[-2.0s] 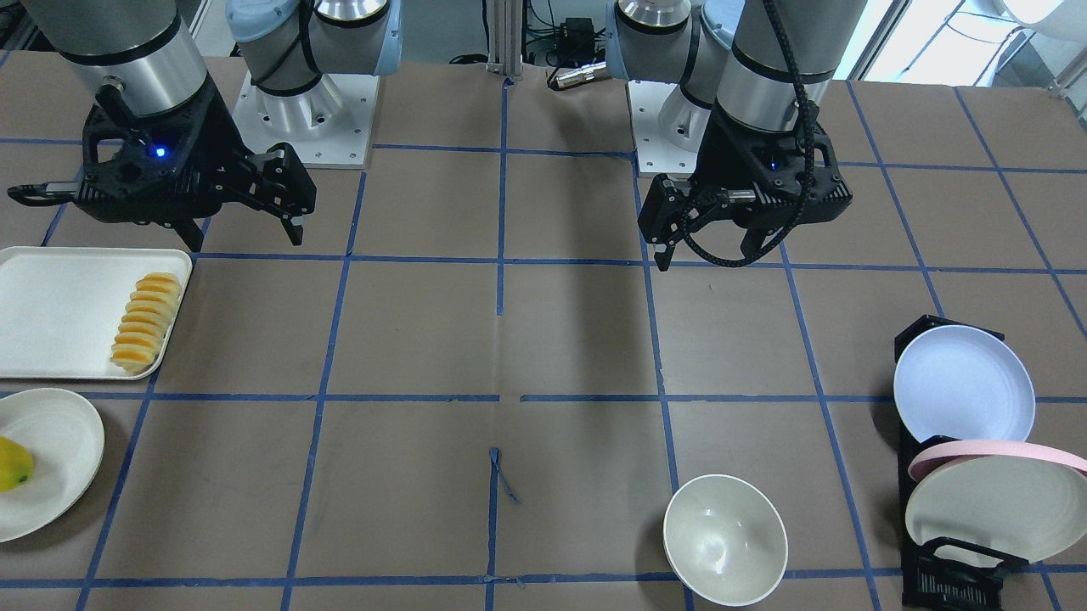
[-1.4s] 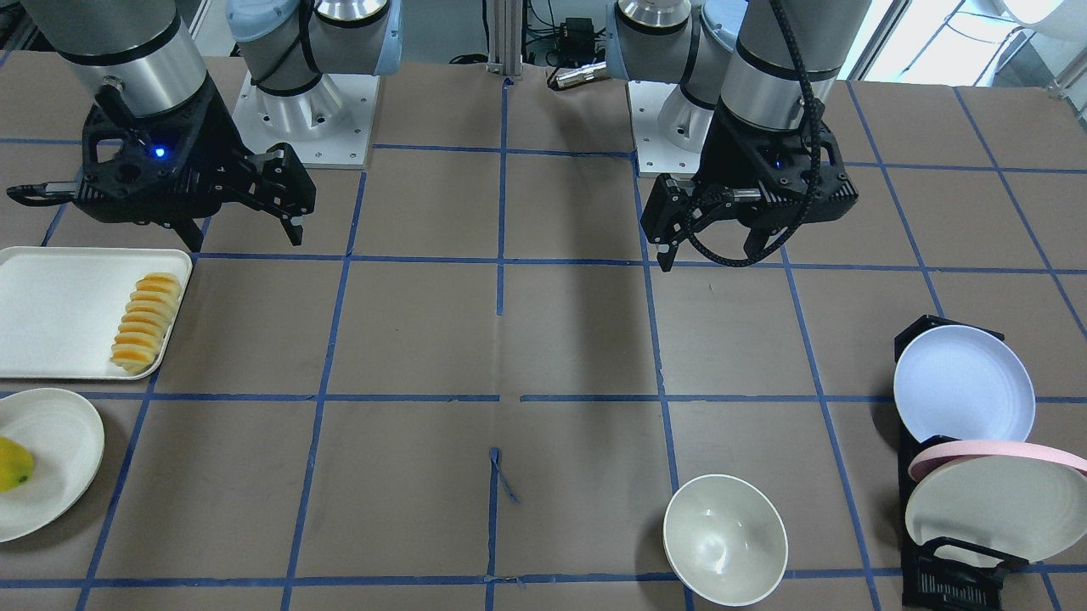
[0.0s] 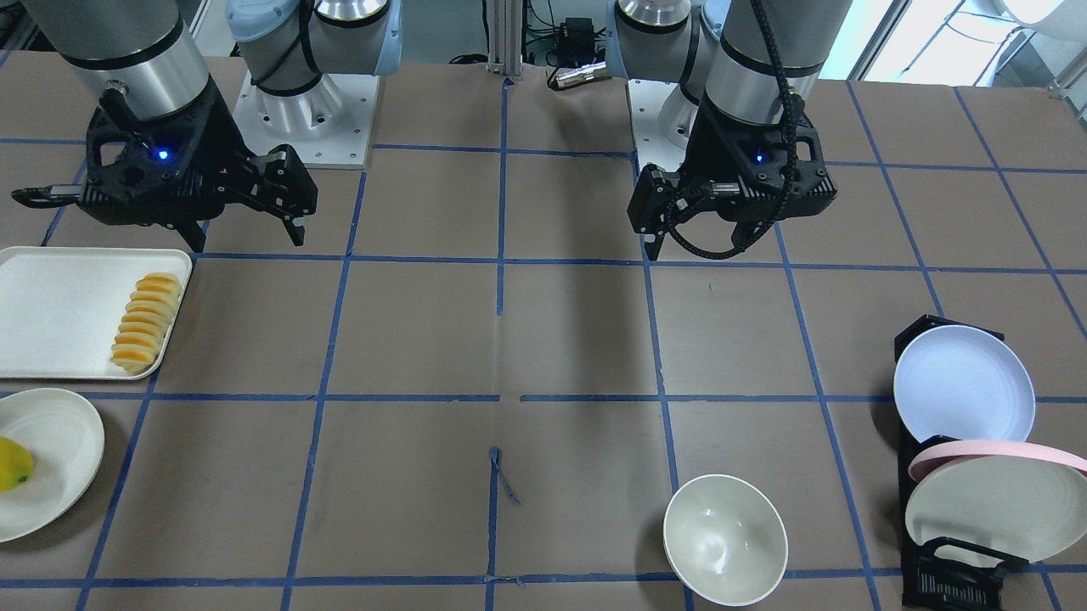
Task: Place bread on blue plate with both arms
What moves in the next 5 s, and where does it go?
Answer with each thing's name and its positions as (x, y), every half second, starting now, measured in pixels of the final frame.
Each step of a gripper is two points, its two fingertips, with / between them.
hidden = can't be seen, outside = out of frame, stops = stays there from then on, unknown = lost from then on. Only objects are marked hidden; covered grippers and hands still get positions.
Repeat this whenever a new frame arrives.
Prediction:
robot's left gripper: (733, 247)/(654, 255) (732, 245)/(653, 252) (733, 244)/(654, 252) (733, 239)/(655, 248) (733, 236)/(656, 245) (751, 240)/(674, 251) (888, 249)/(823, 279) (1033, 255)/(991, 300) (1062, 313)/(1028, 349) (1050, 338)/(1020, 370) (1036, 346)/(1010, 373)
robot's right gripper: (297, 240)/(207, 246) (297, 240)/(207, 246) (297, 240)/(207, 245) (297, 240)/(207, 245) (297, 240)/(207, 245) (297, 240)/(207, 246) (245, 253)/(157, 259) (146, 292)/(73, 296) (161, 306)/(100, 309) (176, 313)/(120, 317) (167, 318)/(140, 319)

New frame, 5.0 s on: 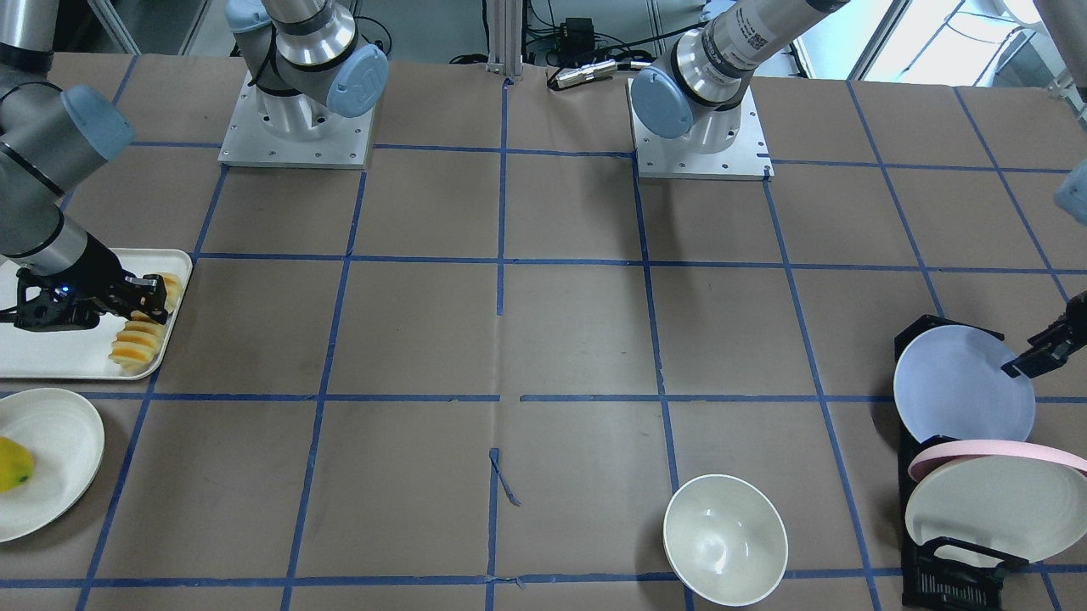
ridged yellow bread loaf: (144, 322) (130, 324) (115, 317) (118, 310) (154, 306) (189, 302) (226, 300) (261, 300) (279, 301) (296, 302) (338, 313)
light blue plate: (963, 387) (965, 387) (970, 383) (958, 373) (900, 348) (843, 322) (736, 313) (590, 320) (535, 343) (487, 368) (486, 380)
robot's left gripper: (1035, 346)/(1009, 373) (1015, 356)/(1005, 366) (1012, 361)/(1012, 361) (1017, 340)/(1017, 340) (994, 299)/(994, 299) (915, 285)/(915, 285) (799, 288)/(799, 288) (670, 307)/(670, 307) (564, 337)/(564, 337) (555, 370)/(555, 370) (575, 394)/(546, 387)
robot's right gripper: (165, 318)/(142, 319) (143, 322)/(134, 322) (124, 316)/(116, 316) (120, 303)/(112, 304) (139, 294)/(131, 294) (191, 292)/(182, 292) (243, 291)/(234, 291) (272, 292)/(264, 292) (291, 290)/(283, 291) (305, 290)/(297, 291) (335, 301)/(328, 302)

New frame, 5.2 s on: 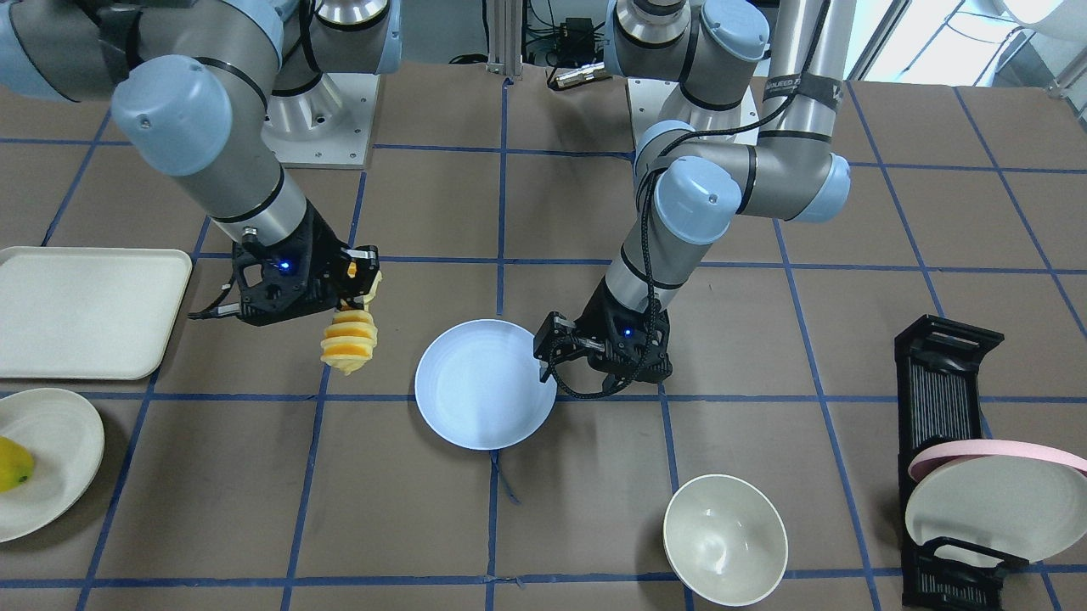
ridged yellow bread loaf: (353, 317) (422, 351) (464, 376) (461, 387) stops
robot's left gripper: (596, 390)/(546, 379) (663, 297)/(595, 291) (691, 241)/(617, 239) (696, 227)/(621, 223) (706, 213)/(628, 206) (716, 217)/(634, 210) (726, 227)/(645, 221) (739, 236)/(659, 232) stops
robot's right gripper: (359, 309)/(351, 311) (430, 341)/(423, 344) (477, 364)/(471, 367) (500, 356)/(460, 371) (482, 356)/(418, 379) (354, 324)/(272, 340) (311, 292)/(222, 302) (307, 287)/(219, 292) (311, 282)/(223, 287) stops

